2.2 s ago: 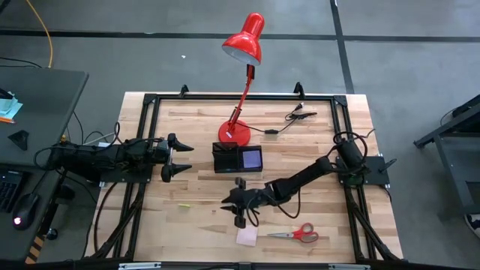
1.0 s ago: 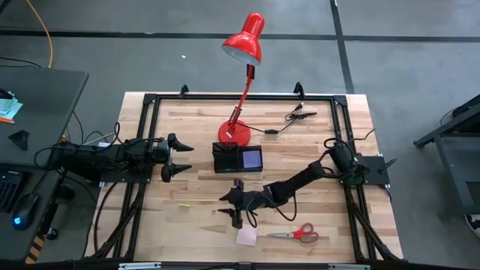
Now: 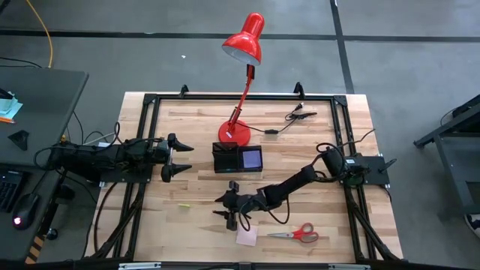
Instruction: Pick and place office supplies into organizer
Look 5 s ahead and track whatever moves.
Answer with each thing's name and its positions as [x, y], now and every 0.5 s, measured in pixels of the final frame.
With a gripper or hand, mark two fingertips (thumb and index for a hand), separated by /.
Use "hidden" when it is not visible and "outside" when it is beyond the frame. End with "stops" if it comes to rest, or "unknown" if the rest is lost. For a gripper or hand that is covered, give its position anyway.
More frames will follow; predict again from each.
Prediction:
robot's right gripper: [213, 213]/[214, 203] [214, 213]/[215, 203] [215, 212]/[216, 203] [212, 219]/[212, 209] [212, 216]/[213, 207] [213, 212]/[214, 208] [212, 212]/[213, 211] [209, 204]/[209, 203] [216, 176]/[216, 176] [219, 166]/[219, 166] [219, 166]/[223, 162]

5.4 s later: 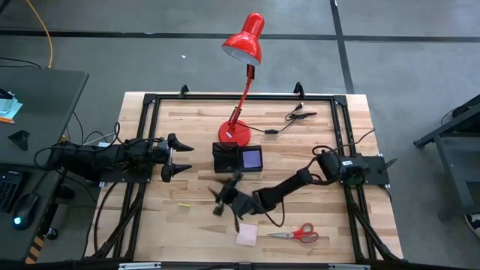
robot's left gripper: [193, 150]/[192, 166] [193, 150]/[192, 166] [193, 150]/[192, 166] [193, 150]/[192, 166] [193, 150]/[192, 166] [193, 150]/[192, 166] [193, 150]/[192, 166] [193, 150]/[192, 166] [193, 150]/[192, 166] [193, 146]/[193, 162] [194, 169]/[190, 185]
robot's right gripper: [208, 189]/[212, 181] [206, 228]/[206, 220] [229, 227]/[228, 219] [265, 213]/[263, 206] [286, 197]/[284, 190] [297, 193]/[295, 185] [302, 187]/[300, 180] [307, 185]/[305, 177] stops

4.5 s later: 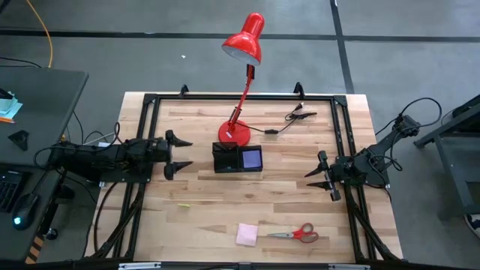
robot's left gripper: [193, 146]/[193, 162] [194, 169]/[190, 185] [188, 177]/[185, 195] [184, 192]/[179, 210] [186, 195]/[182, 213] [187, 196]/[185, 214] [187, 195]/[185, 212] [186, 197]/[185, 209] [186, 199]/[185, 206] [186, 202]/[186, 203] [186, 203]/[186, 204]

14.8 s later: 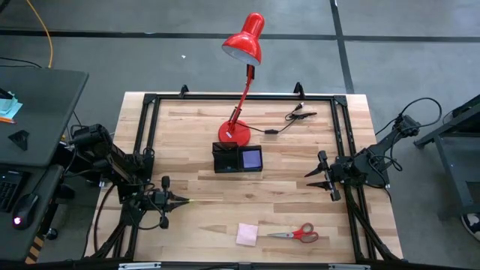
yellow paper clip: [188, 200] [188, 200] [188, 198] [188, 196] [188, 194] [188, 192] stops
hand on the left: outside outside outside outside outside outside outside outside outside [154, 15]/[151, 19] [142, 28]/[140, 31]
hand on the right: outside outside outside outside outside outside outside outside outside [172, 6]/[171, 14] [159, 5]/[157, 14]
robot's left gripper: [189, 201]/[189, 201] [189, 201]/[189, 201] [188, 196]/[188, 196] [188, 195]/[188, 195] [188, 195]/[188, 195] [187, 191]/[187, 192] stops

